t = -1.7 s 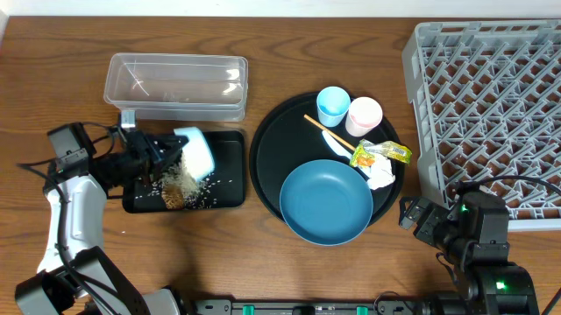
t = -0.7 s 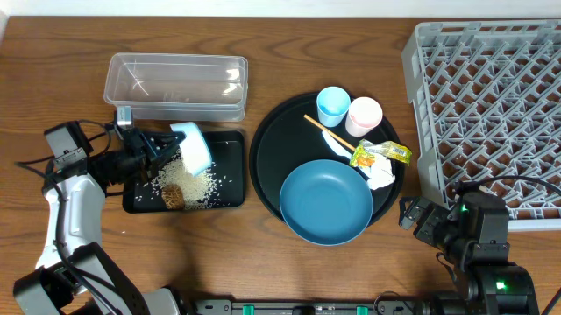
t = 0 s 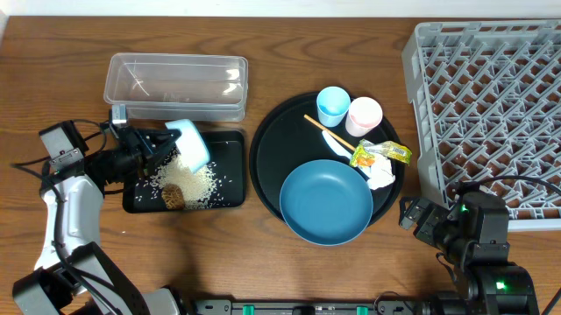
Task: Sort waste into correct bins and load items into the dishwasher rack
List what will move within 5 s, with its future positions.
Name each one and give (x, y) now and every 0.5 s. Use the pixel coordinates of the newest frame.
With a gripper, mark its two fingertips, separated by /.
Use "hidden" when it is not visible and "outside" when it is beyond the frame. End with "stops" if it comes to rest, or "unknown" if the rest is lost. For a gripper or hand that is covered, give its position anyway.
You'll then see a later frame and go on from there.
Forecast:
light blue bowl: (189, 145) (209, 146) (228, 147) (248, 148) (266, 127) (270, 128) (293, 134) (298, 137) stops
left gripper: (181, 133)/(177, 139) (204, 135)/(200, 141) (227, 138)/(224, 144) (251, 140)/(247, 146) (273, 128)/(268, 127) (281, 132)/(275, 128) (297, 143)/(289, 135) (299, 145)/(286, 139) (250, 165)/(240, 169) (236, 175)/(227, 178) (234, 179)/(225, 179)

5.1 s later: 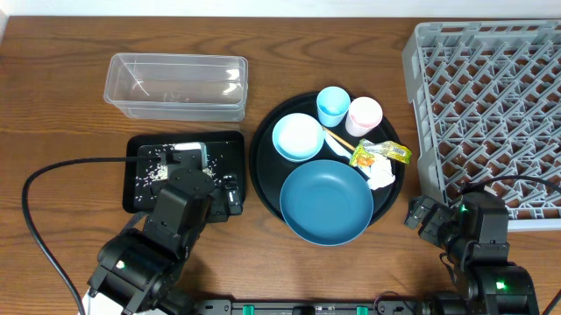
dark blue plate: (326, 202) (326, 202) (326, 202) (326, 202) (326, 202) (327, 202) (334, 199) (338, 199) (339, 195) stops
right gripper: (411, 202)/(415, 204) (371, 200)/(375, 203) (328, 220)/(333, 223) (317, 220)/(329, 220) (304, 227)/(319, 221) (295, 229)/(310, 219) (298, 226)/(311, 218) (308, 211)/(317, 208) (331, 205)/(338, 206) (327, 208)/(337, 209) (303, 211)/(316, 208)

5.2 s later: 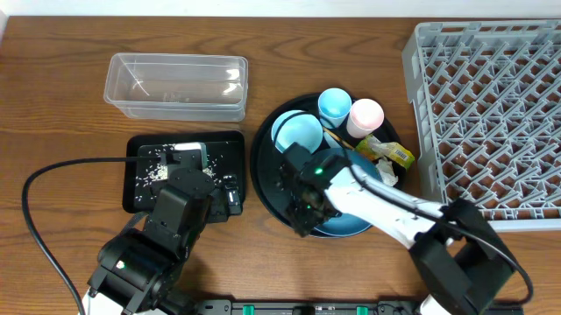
light blue bowl: (297, 134) (302, 128) (312, 130) stops
dark blue plate: (338, 192) (336, 192) (350, 193) (364, 177) (431, 137) (497, 95) (500, 67) (504, 62) (507, 73) (498, 88) (481, 106)
round black tray: (328, 164) (333, 163) (342, 167) stops
light blue cup: (334, 108) (342, 107) (354, 110) (359, 112) stops
pink cup: (365, 118) (372, 119) (384, 124) (386, 129) hidden (386, 129) stops
yellow snack wrapper: (385, 152) (387, 156) (395, 163) (390, 169) hidden (390, 169) stops
crumpled white napkin: (384, 172) (386, 178) (392, 184) hidden hidden (387, 192) stops
wooden chopstick: (339, 140) (346, 141) (355, 144) stops
white plastic knife: (349, 157) (353, 157) (362, 163) stops
right gripper: (294, 213)/(308, 208) (293, 213)/(306, 208) (303, 208)/(313, 204) (325, 184)/(331, 185) (395, 144)/(401, 148) (469, 94)/(474, 98) (498, 64)/(503, 67) (514, 54)/(518, 57) (519, 58)/(524, 61) (526, 56)/(531, 57) (534, 50)/(538, 48)

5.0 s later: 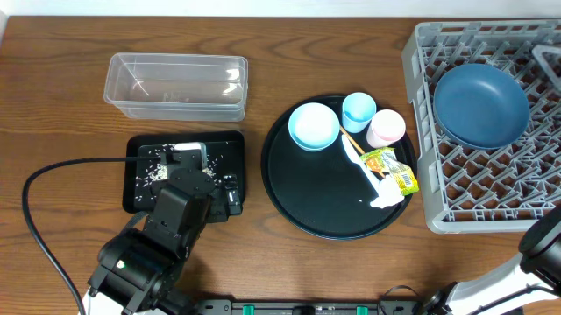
right gripper: (534, 50)/(538, 48) outside outside (494, 47)/(501, 64) (435, 74)/(441, 87) (417, 95)/(428, 99) (426, 99)/(439, 101) (436, 100)/(446, 101) (443, 82)/(450, 86) (477, 67)/(486, 72) (495, 86)/(504, 87)

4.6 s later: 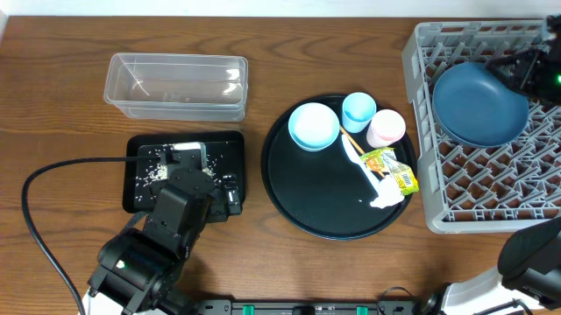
dark blue plate: (480, 104) (480, 104) (479, 106) (475, 109) (490, 100) (532, 74) (558, 58) hidden hidden hidden hidden
right gripper: (486, 64)/(494, 70) (498, 91)/(506, 91) (505, 112)/(513, 108) (504, 122)/(510, 119) (503, 129)/(508, 126) outside outside outside outside (531, 58)/(537, 66) (484, 57)/(490, 66)

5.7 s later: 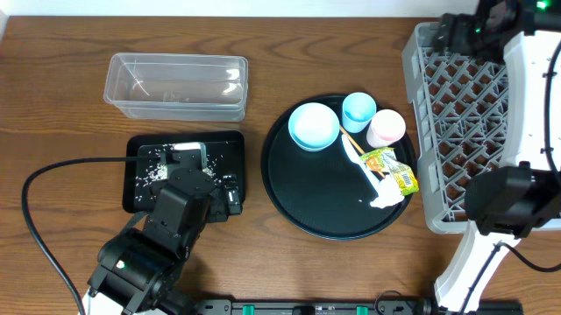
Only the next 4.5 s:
light blue bowl: (314, 127) (314, 127) (314, 127) (314, 127) hidden hidden hidden (451, 72) (493, 101) (478, 181)
right gripper: (436, 35)/(440, 45) (335, 69)/(340, 79) (304, 113)/(315, 112) (290, 143)/(302, 135) (304, 138)/(310, 133) (346, 110)/(351, 108) (387, 82)/(392, 83) (445, 62)/(450, 66) (501, 84)/(505, 88) (486, 98)/(498, 96)

